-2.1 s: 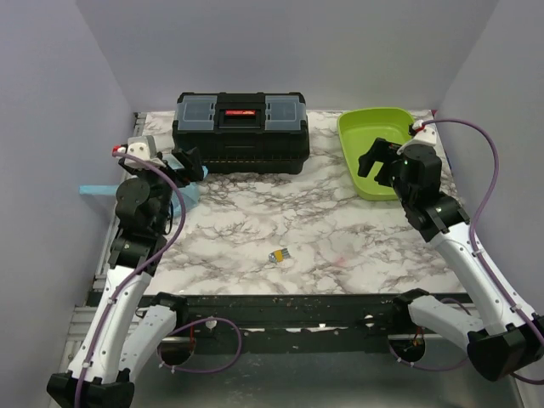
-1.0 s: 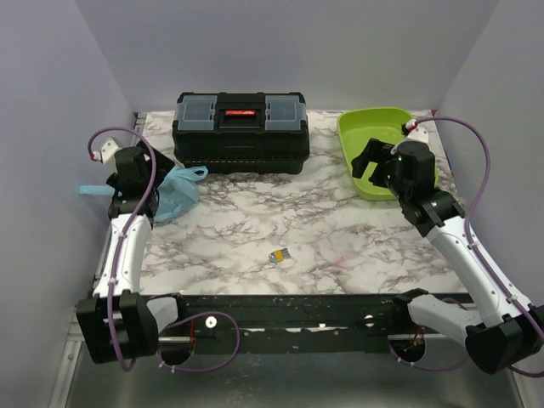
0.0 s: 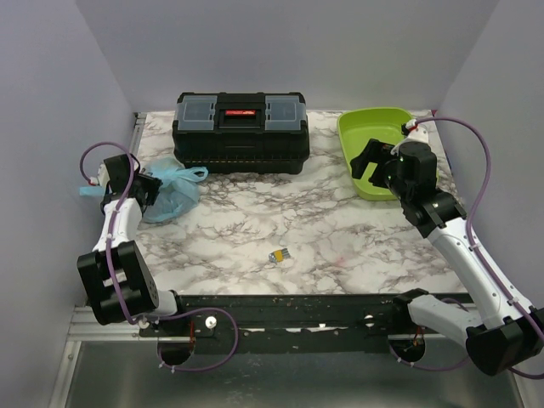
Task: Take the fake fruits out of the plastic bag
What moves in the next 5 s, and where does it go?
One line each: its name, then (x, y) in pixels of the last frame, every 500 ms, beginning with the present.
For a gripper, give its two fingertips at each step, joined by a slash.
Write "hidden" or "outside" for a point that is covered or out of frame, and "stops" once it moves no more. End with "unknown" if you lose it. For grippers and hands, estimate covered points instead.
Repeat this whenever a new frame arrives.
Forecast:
light blue plastic bag: (167, 191) (167, 191) (171, 193) (189, 198) (253, 204) (297, 214) (303, 218) (299, 219) stops
robot's left gripper: (157, 189)/(160, 182) (159, 188)/(161, 182) (165, 184)/(165, 181) (194, 185)/(194, 185) (260, 188)/(260, 187) (298, 207)/(299, 207) (295, 211)/(295, 212) (294, 212)/(295, 213) (293, 212)/(293, 212) (282, 203)/(282, 204) (276, 186)/(293, 192)
robot's right gripper: (353, 161)/(383, 167) (354, 161)/(383, 167) (356, 163)/(386, 169) (351, 167)/(379, 172) (336, 184)/(362, 186) (324, 193)/(347, 192) (305, 215)/(319, 209) (306, 213)/(317, 209) (311, 211)/(312, 210) (324, 201)/(324, 201) (324, 207)/(324, 207)

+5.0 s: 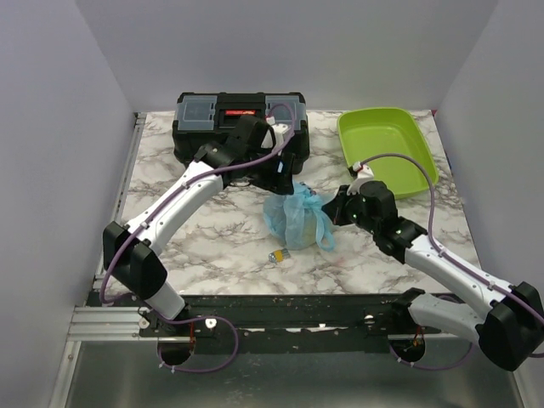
light blue plastic bag: (298, 216) (299, 215) (300, 216) (301, 217) (302, 217) (304, 220) (306, 218) stops
robot's left gripper: (276, 185)/(294, 192) (296, 177)/(314, 188) (297, 183)/(311, 192) (287, 187)/(288, 187) (279, 189)/(279, 190) (287, 193)/(287, 194) (280, 193)/(281, 193) (263, 190)/(264, 190) (279, 176)/(294, 184) (304, 180)/(320, 193) (302, 186)/(303, 187)
robot's right gripper: (324, 206)/(324, 206) (325, 205)/(325, 205) (325, 205)/(325, 205) (334, 204)/(334, 204) (335, 208)/(340, 207) (314, 203)/(333, 201) (330, 202)/(333, 202) (344, 202)/(345, 202) stops

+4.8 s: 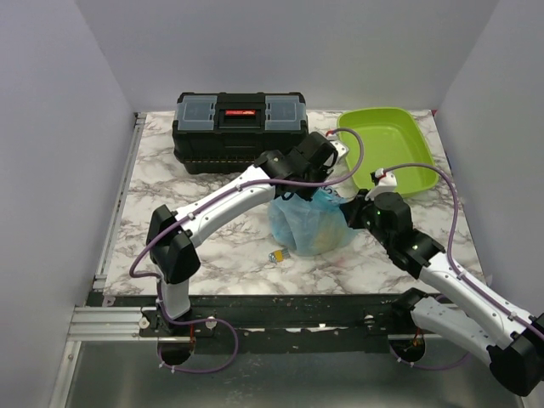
light blue plastic bag: (311, 218) (306, 210) (302, 212) (304, 212) (304, 212) (304, 210) (296, 195) (299, 184) (308, 182) stops
yellow fake fruit: (325, 235) (321, 235) (317, 236) (318, 235) (318, 235) (317, 235) (311, 224) (310, 210) (313, 203) hidden hidden
robot's left gripper: (306, 187)/(311, 192) (282, 173)/(283, 174) (288, 179)/(289, 179) (292, 182)/(293, 182) (291, 185)/(292, 185) (290, 186)/(291, 186) (272, 169)/(273, 169) (243, 162)/(261, 165) (264, 165)/(287, 180) (286, 153)/(305, 175) (274, 164)/(279, 169)
robot's right gripper: (343, 205)/(344, 205) (348, 203)/(349, 203) (333, 200)/(353, 198) (317, 182)/(339, 176) (313, 172)/(333, 170) (308, 158)/(323, 156) (325, 119)/(325, 119) (326, 116)/(326, 116) (328, 129)/(328, 129) (332, 131)/(332, 131) (335, 137)/(335, 137)

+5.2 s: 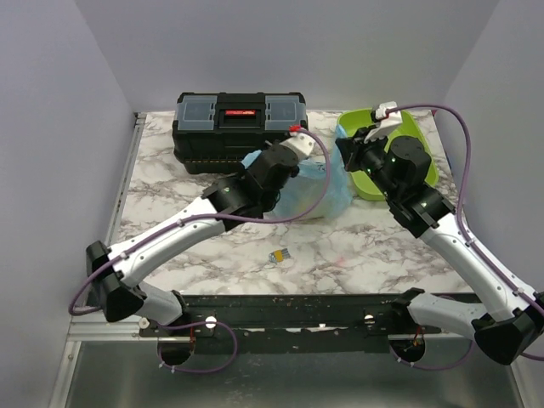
light blue plastic bag: (304, 184) (288, 184) (284, 185) (281, 201) (281, 202) (278, 207) (276, 214) (274, 223) (278, 225) (280, 231) (282, 231)
yellow fake fruit: hidden (293, 212) (286, 216) (285, 224) (289, 225) (287, 220) (283, 213) (281, 229) (280, 227) hidden hidden
robot's left gripper: (266, 156)/(266, 157) (220, 119)/(221, 119) (238, 131)/(239, 131) (262, 170)/(263, 171) (254, 167)/(254, 168) (254, 168)/(255, 169) (249, 176)/(250, 176) (216, 213)/(238, 220) (207, 215)/(234, 218) (233, 241)/(255, 238) (235, 236)/(258, 232)
robot's right gripper: (338, 139)/(338, 139) (341, 105)/(341, 105) (350, 106)/(351, 106) (341, 156)/(367, 155) (301, 142)/(318, 136) (267, 178)/(276, 175) (288, 228)/(295, 226) (288, 247)/(299, 243) (265, 232)/(280, 225) (249, 249)/(255, 246) (249, 255)/(252, 253)

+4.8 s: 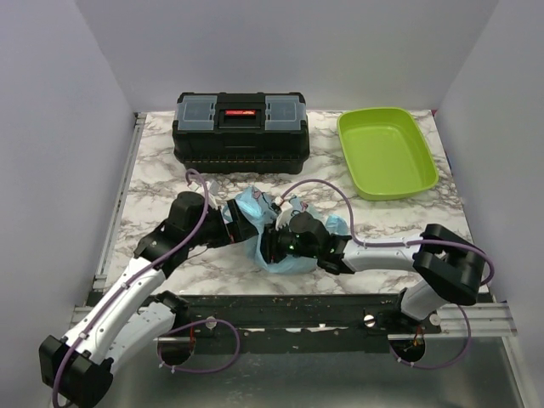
light blue plastic bag: (282, 231) (281, 230) (277, 227) (274, 223) (282, 203) (282, 201) (289, 212) (292, 220) (290, 221) (289, 218) (294, 216)
yellow fake fruit: hidden hidden hidden (279, 229) (288, 198) (291, 197) (284, 212) (286, 216) (286, 215) (286, 213) (289, 210)
robot's left gripper: (236, 236)/(259, 230) (224, 233)/(244, 240) (239, 227)/(254, 228) (207, 231)/(208, 231) (225, 209)/(226, 209) (234, 203)/(238, 203) (218, 184)/(243, 201) (277, 221)/(290, 228) (267, 227)/(282, 231) (255, 234)/(271, 235) (259, 226)/(275, 226)
robot's right gripper: (248, 254)/(251, 253) (251, 246)/(254, 245) (250, 243)/(254, 241) (292, 222)/(300, 222) (330, 179)/(343, 181) (301, 183)/(319, 178) (270, 232)/(279, 225) (285, 251)/(288, 250) (290, 236)/(298, 235) (295, 230)/(304, 229) (299, 234)/(310, 232)

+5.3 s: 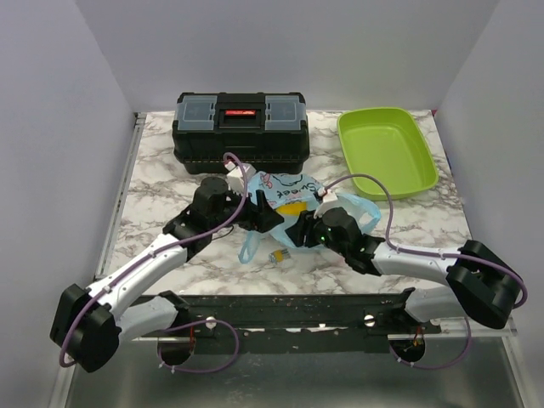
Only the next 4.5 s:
light blue plastic bag: (299, 212) (298, 216) (298, 218) (292, 217) (293, 220) (297, 221) (299, 221) (298, 224) (296, 229) (298, 229)
yellow fake fruit: (292, 208) hidden hidden (289, 210) (283, 211) (285, 211) (286, 210) (285, 213) (281, 219) (283, 218)
robot's left gripper: (267, 213)/(284, 219) (259, 189)/(283, 203) (264, 203)/(285, 226) (268, 179)/(269, 179) (262, 179)/(263, 179) (271, 188)/(272, 188) (270, 189)/(271, 190) (244, 190)/(272, 204) (223, 217)/(251, 227) (239, 223)/(259, 229)
robot's right gripper: (286, 230)/(296, 227) (284, 237)/(293, 234) (287, 239)/(296, 236) (290, 251)/(297, 249) (292, 247)/(300, 244) (289, 209)/(298, 208) (301, 209)/(311, 208) (253, 251)/(261, 244) (256, 247)/(265, 241) (276, 227)/(289, 224)

